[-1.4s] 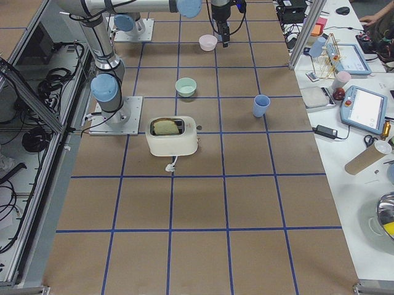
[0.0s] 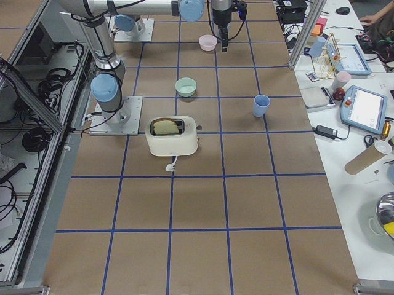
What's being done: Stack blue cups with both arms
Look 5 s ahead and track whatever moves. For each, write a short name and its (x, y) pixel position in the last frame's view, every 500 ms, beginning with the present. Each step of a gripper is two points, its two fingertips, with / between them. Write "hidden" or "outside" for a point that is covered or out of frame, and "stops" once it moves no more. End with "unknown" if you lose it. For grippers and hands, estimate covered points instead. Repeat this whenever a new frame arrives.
blue cup: (261, 106) (261, 106) (261, 106) (261, 106) (261, 106) (261, 106) (260, 105) (260, 105) (259, 104) (258, 88) (252, 64)
blue cup: hidden hidden hidden hidden hidden (239, 46) (241, 50) (242, 53) (243, 57) hidden hidden
right gripper: (224, 52)/(223, 47) (224, 52)/(223, 47) (224, 53)/(223, 48) (232, 63)/(231, 57) (250, 82)/(249, 77) (268, 102)/(266, 96) (267, 105)/(266, 100) (265, 107)/(264, 103) (263, 108)/(263, 106) (261, 91)/(261, 90) (254, 67)/(254, 65)
left gripper: outside outside outside outside outside (241, 49)/(241, 46) (236, 39)/(236, 36) (231, 28)/(231, 25) (226, 17)/(226, 14) outside outside

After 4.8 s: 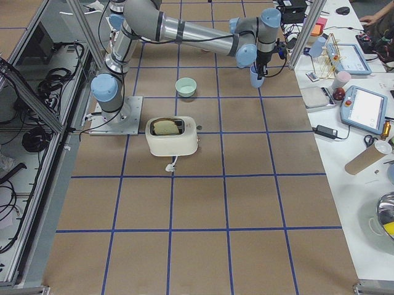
blue cup: (257, 77) (245, 45) (244, 41) (244, 41) (245, 43) (245, 46) (245, 48) stops
right gripper: (260, 79)/(260, 77) (245, 49)/(245, 47) (244, 44)/(244, 43) (244, 44)/(244, 42) (245, 46)/(245, 44) (248, 50)/(247, 46) (251, 53)/(250, 49) (254, 56)/(253, 51) (236, 55)/(235, 50) (226, 52)/(226, 47) (225, 48)/(224, 43)

